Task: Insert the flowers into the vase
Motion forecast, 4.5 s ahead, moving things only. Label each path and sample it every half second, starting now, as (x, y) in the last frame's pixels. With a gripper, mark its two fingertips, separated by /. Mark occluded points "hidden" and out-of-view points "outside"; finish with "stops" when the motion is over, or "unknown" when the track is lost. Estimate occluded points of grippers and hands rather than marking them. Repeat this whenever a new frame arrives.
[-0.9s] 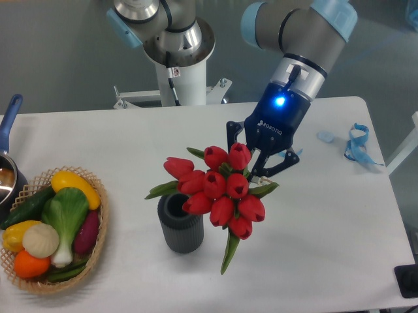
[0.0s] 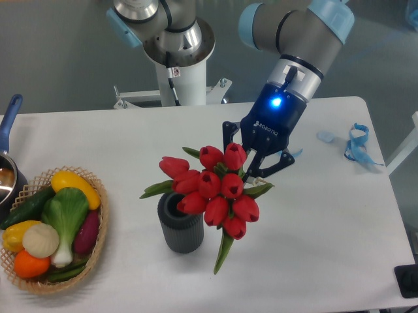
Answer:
red tulip bouquet: (213, 194) (192, 173) (167, 143) (153, 138) (156, 151) (161, 167) (165, 183) (163, 193) (166, 201) (165, 201)
gripper: (236, 192)/(228, 187) (220, 193)/(212, 187) (176, 167)/(170, 160) (162, 166)/(156, 159) (163, 179)/(157, 172) (165, 188)/(160, 181) (171, 203)/(166, 196) (171, 209)/(164, 200) (182, 216)/(162, 190) (195, 212)/(168, 180)

